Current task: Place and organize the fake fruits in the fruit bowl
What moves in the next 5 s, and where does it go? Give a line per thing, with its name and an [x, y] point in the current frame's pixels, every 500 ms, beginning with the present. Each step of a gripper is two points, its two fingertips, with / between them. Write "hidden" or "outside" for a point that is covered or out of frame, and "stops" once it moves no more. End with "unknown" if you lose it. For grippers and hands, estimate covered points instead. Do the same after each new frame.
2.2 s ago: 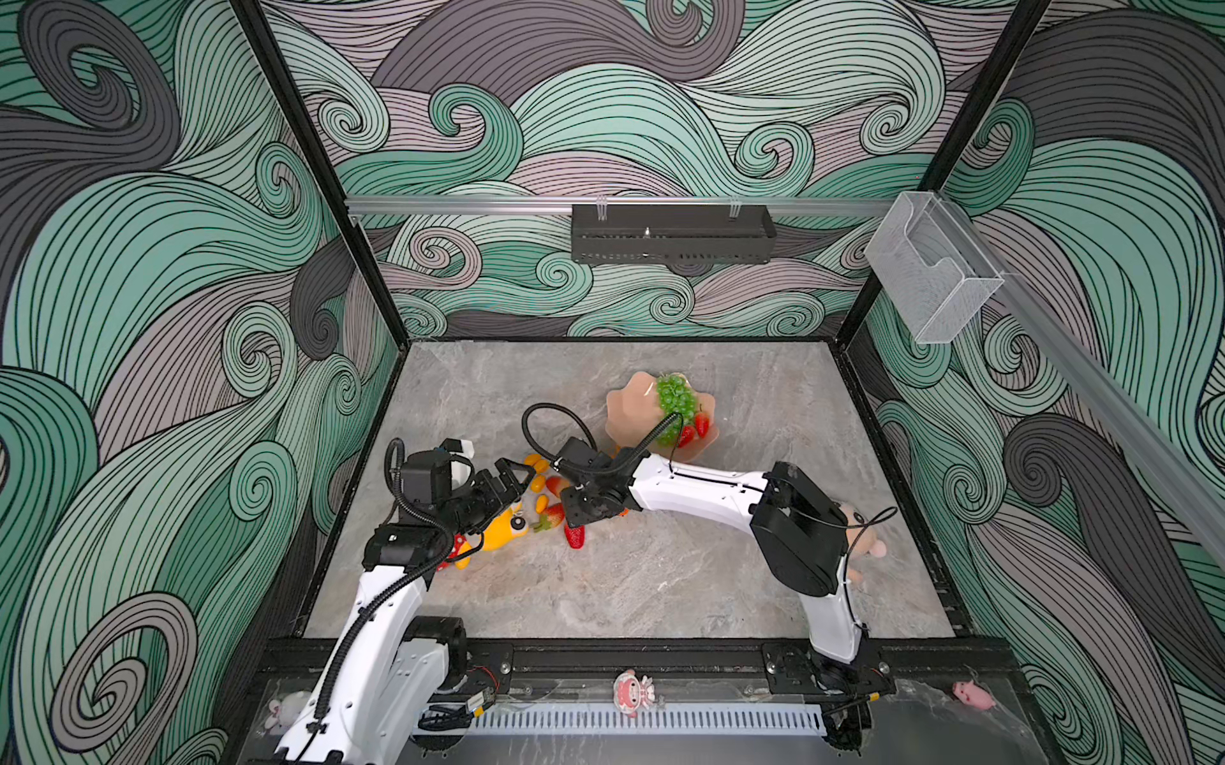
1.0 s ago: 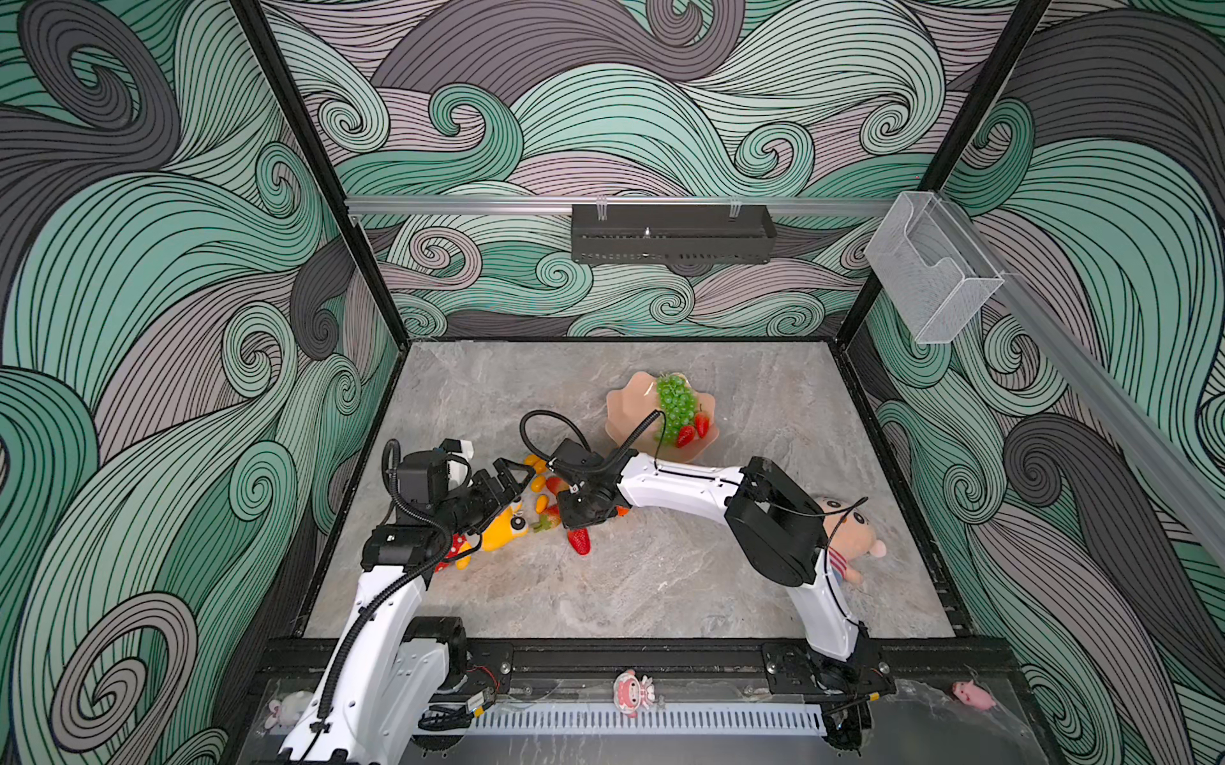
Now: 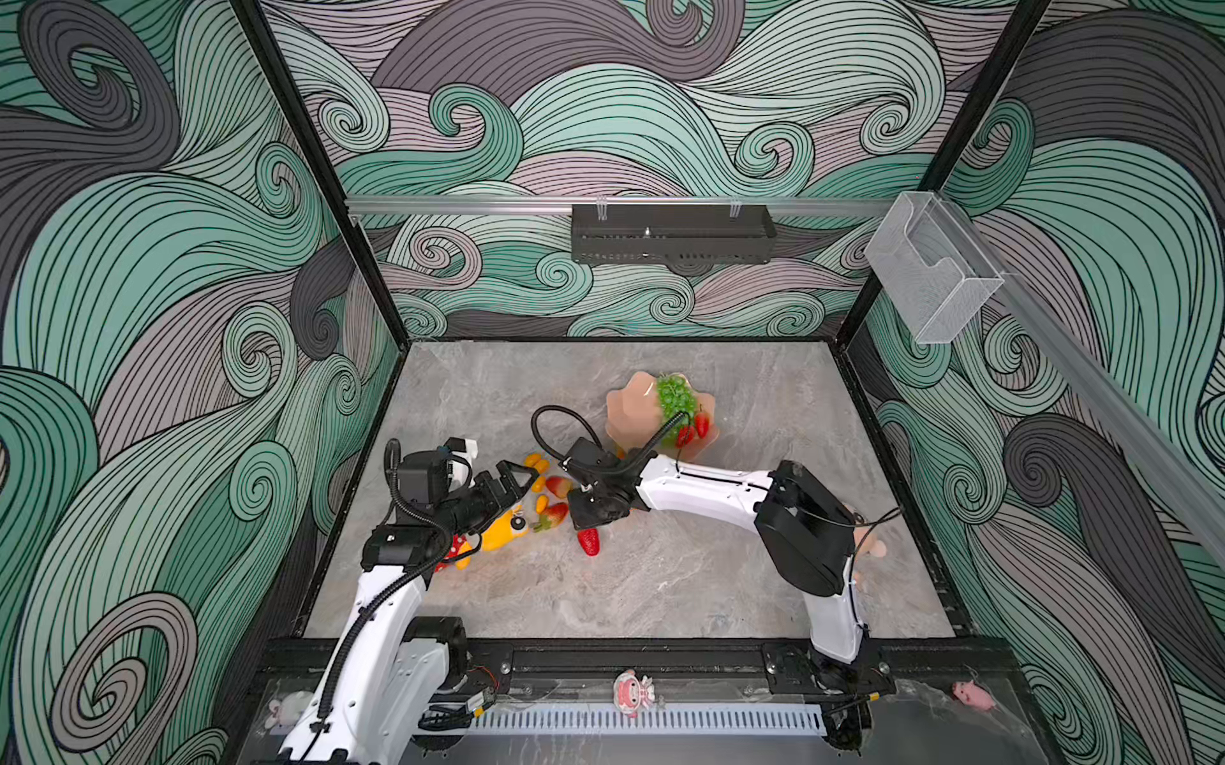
red strawberry: [588, 541] [627, 509] [651, 490] hidden hidden [676, 446] [677, 447] [676, 448] hidden hidden hidden
robot's left gripper: [509, 499]/[537, 473] [526, 500]/[556, 476] [567, 478]/[601, 461] [590, 450]/[622, 429] [578, 442]/[604, 416] [568, 434]/[590, 406] [567, 438]/[590, 410] [564, 441]/[589, 416] [548, 454]/[582, 437] [528, 483]/[568, 471] [508, 489]/[549, 472]
robot's right gripper: [582, 517]/[583, 517] [613, 489]/[613, 489] [657, 452]/[657, 452] [662, 429]/[662, 429] [656, 424]/[656, 424] [653, 429]/[653, 429] [656, 439]/[657, 437] [652, 441]/[659, 429] [653, 438]/[675, 422] [632, 464]/[663, 454] [589, 473]/[615, 470]

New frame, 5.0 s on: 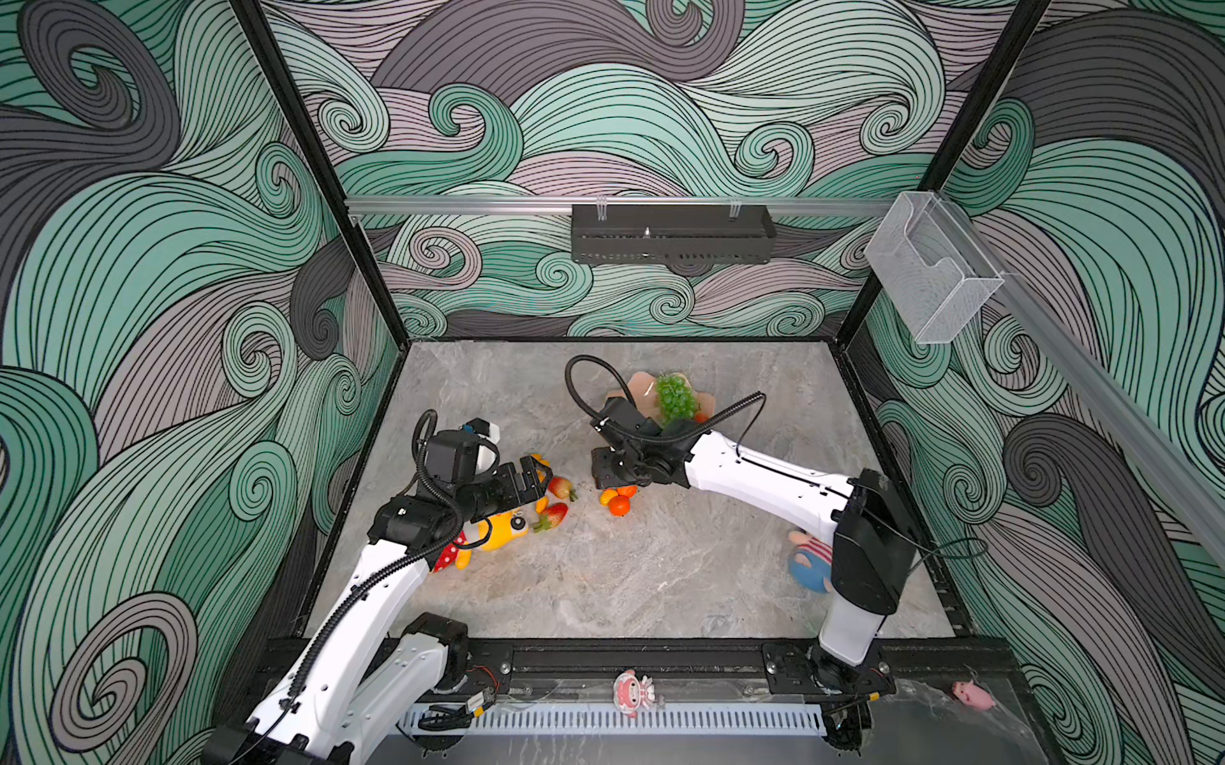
red strawberry: [559, 488] [559, 488] [559, 488] [558, 485] [557, 484] [557, 484] [558, 483] [569, 476] [607, 460] [647, 442] [674, 432]
robot's left gripper: [510, 489]/[551, 473] [490, 490]/[528, 466] [502, 487]/[538, 467] [514, 486]/[550, 471] [525, 490]/[563, 478] [525, 489]/[563, 477] [524, 489]/[563, 477] [521, 483]/[560, 472] [538, 479]/[579, 472] [575, 468]/[618, 467] [599, 469]/[643, 471]
robot's right gripper: [593, 472]/[619, 469] [557, 492]/[581, 488] [567, 499]/[585, 492] [569, 500]/[583, 493] [565, 495]/[575, 490] [569, 501]/[575, 498] [571, 501]/[572, 500] [580, 489]/[580, 489] [623, 479]/[623, 479] [667, 457]/[667, 457] [688, 449]/[688, 449]

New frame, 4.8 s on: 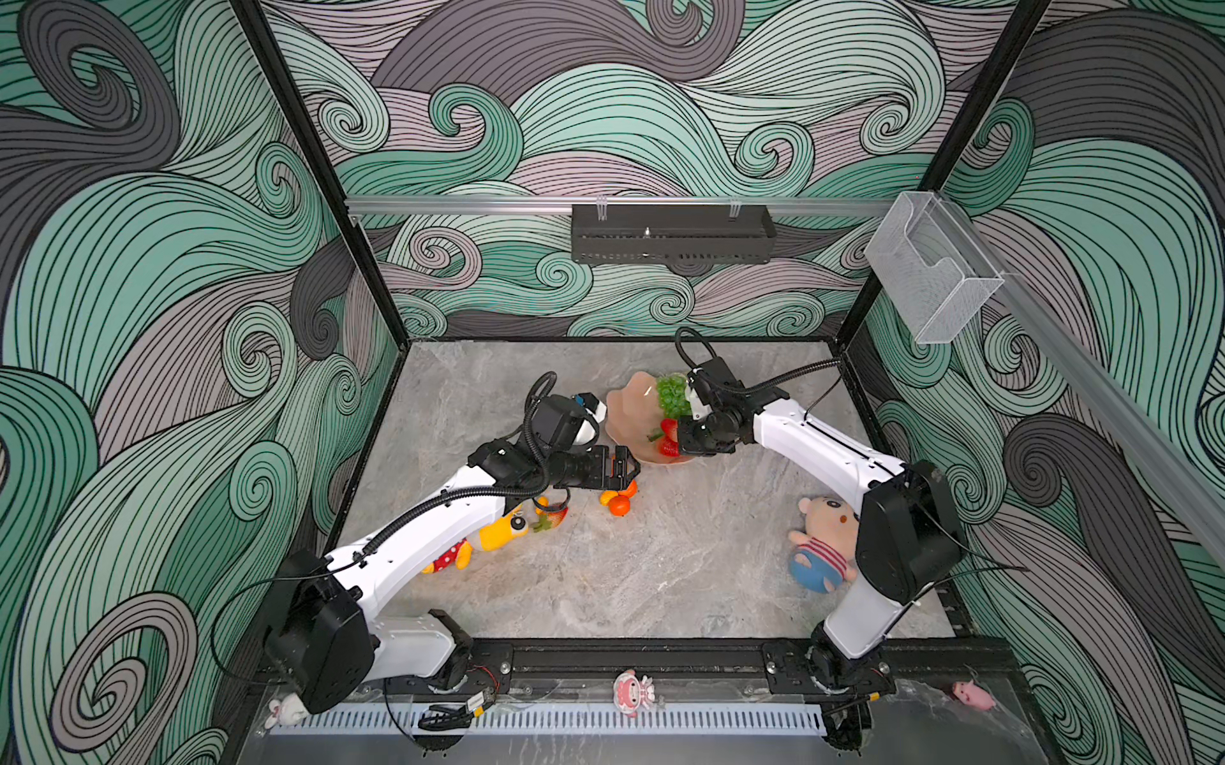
robot's left gripper: [596, 468]/[640, 469] [601, 470]/[645, 473] [601, 470]/[645, 474] [601, 470]/[645, 474] [601, 470]/[645, 473] [578, 475]/[623, 477] [528, 488]/[576, 482] [487, 491]/[532, 471] [471, 491]/[513, 465] [465, 499]/[499, 466] [468, 503]/[494, 466]
robot's right gripper: [683, 448]/[683, 448] [694, 452]/[694, 452] [698, 452]/[698, 452] [691, 448]/[693, 448] [688, 450]/[695, 450] [680, 452]/[691, 452] [635, 468]/[647, 466] [582, 478]/[597, 469] [572, 483]/[579, 474] [547, 517]/[552, 498] [541, 528]/[541, 509]

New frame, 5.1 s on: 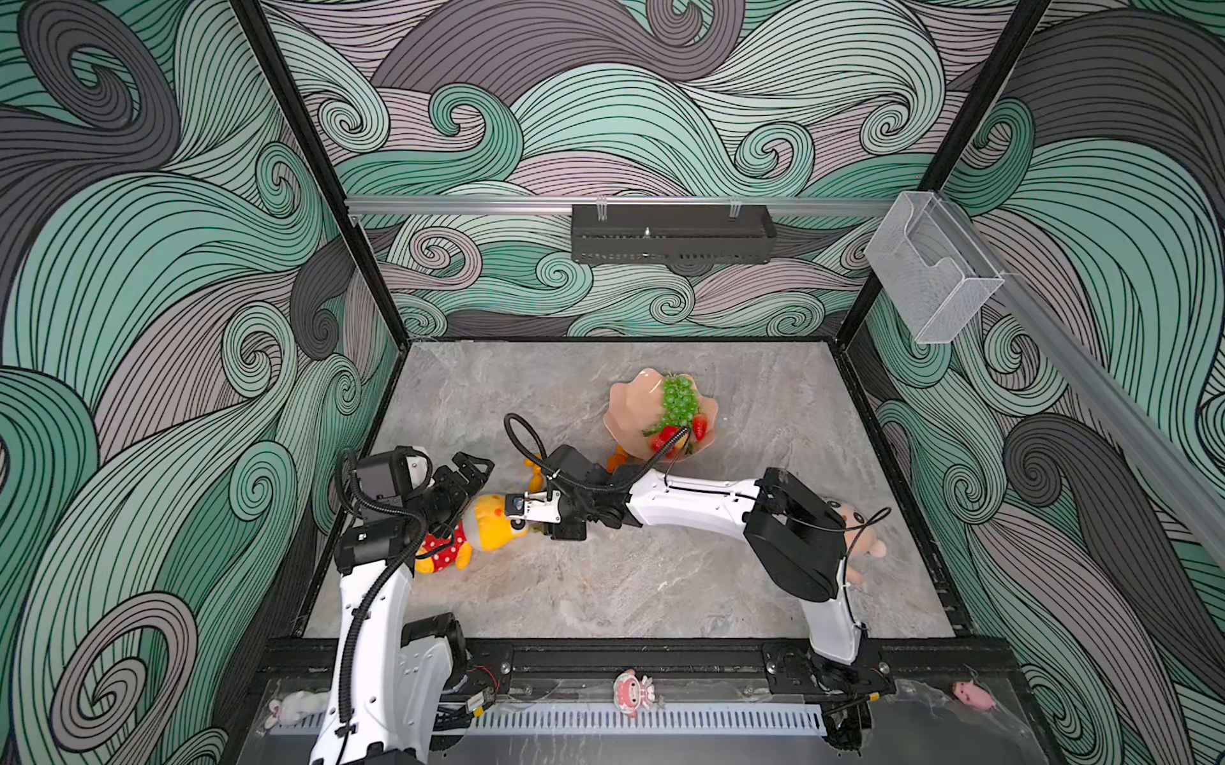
red strawberry: hidden hidden hidden hidden hidden [574, 524] hidden [614, 476] [650, 456] [695, 430] [695, 432]
robot's left gripper: [466, 501]/[492, 463] [465, 500]/[490, 462] [467, 500]/[491, 461] [468, 500]/[492, 461] [468, 499]/[492, 461] [470, 495]/[494, 458] [475, 494]/[501, 460] [497, 488]/[530, 463] [551, 475]/[591, 462] [603, 458]/[646, 454] [610, 458]/[654, 455]
robot's right gripper: [541, 530]/[541, 511] [537, 535]/[536, 516] [537, 538]/[535, 520] [541, 535]/[539, 517] [543, 529]/[541, 517] [542, 523]/[542, 523] [544, 507]/[544, 507] [567, 472]/[567, 472] [627, 433]/[627, 433] [675, 408]/[675, 408] [677, 409]/[677, 409]

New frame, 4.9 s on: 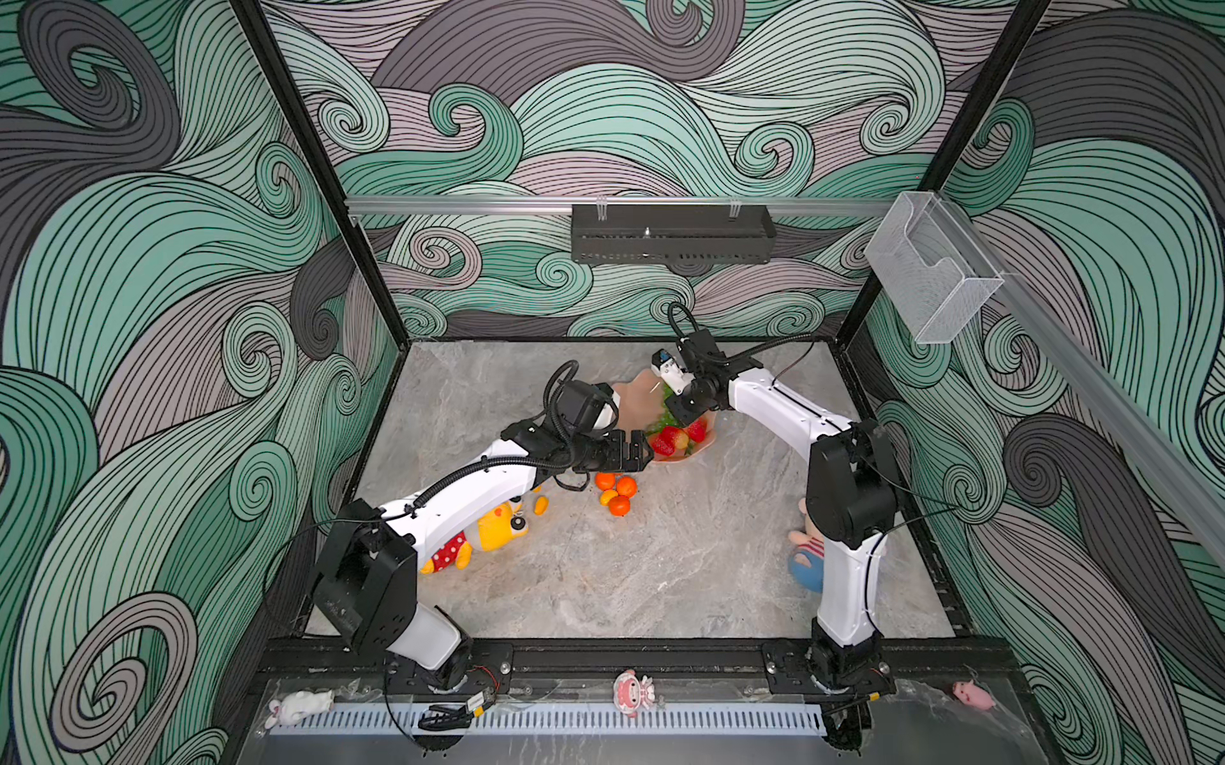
robot's left gripper: [610, 458]/[654, 455] [610, 458]/[654, 457] [601, 450]/[646, 450] [573, 457]/[619, 459] [568, 501]/[612, 499] [564, 519]/[606, 510] [559, 514]/[601, 503] [557, 513]/[598, 501] [556, 512]/[597, 500] [556, 514]/[597, 503] [560, 502]/[601, 491]
robot's right gripper: [677, 408]/[677, 408] [674, 410]/[680, 405] [672, 400]/[681, 394] [678, 426]/[690, 423] [656, 490]/[671, 487] [611, 509]/[638, 502] [608, 513]/[635, 506] [607, 514]/[631, 508] [609, 514]/[627, 509] [628, 522]/[645, 517] [635, 502]/[652, 499]

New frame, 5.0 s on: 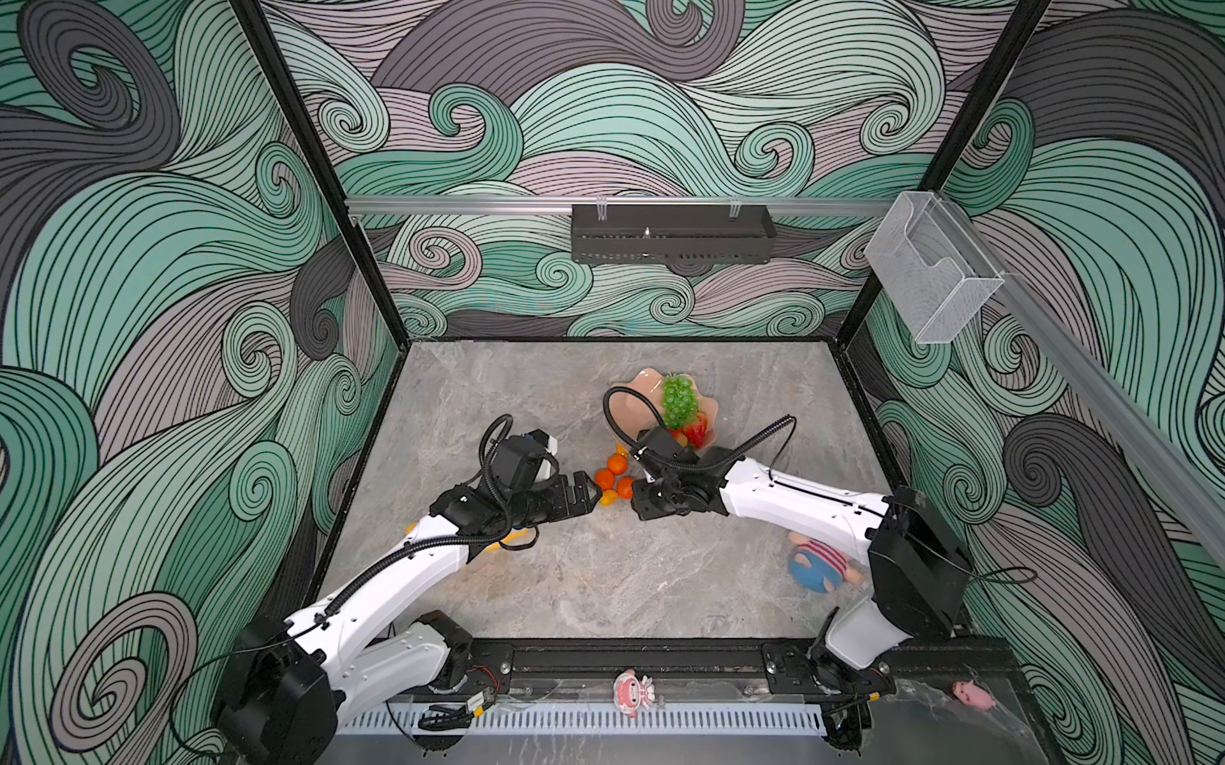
robot's left gripper: [560, 503]/[601, 492] [558, 485]/[599, 473] [545, 474]/[584, 457] [546, 448]/[581, 427] [562, 426]/[593, 404] [564, 422]/[593, 398] [563, 424]/[592, 401] [552, 458]/[584, 438] [552, 507]/[588, 491] stops
robot's right gripper: [634, 505]/[651, 501] [642, 465]/[658, 463] [639, 440]/[655, 438] [628, 416]/[643, 415] [626, 403]/[640, 402] [624, 410]/[640, 407] [622, 410]/[643, 406] [624, 407]/[646, 402] [618, 468]/[641, 461] [621, 482]/[644, 477] [614, 483]/[636, 478]

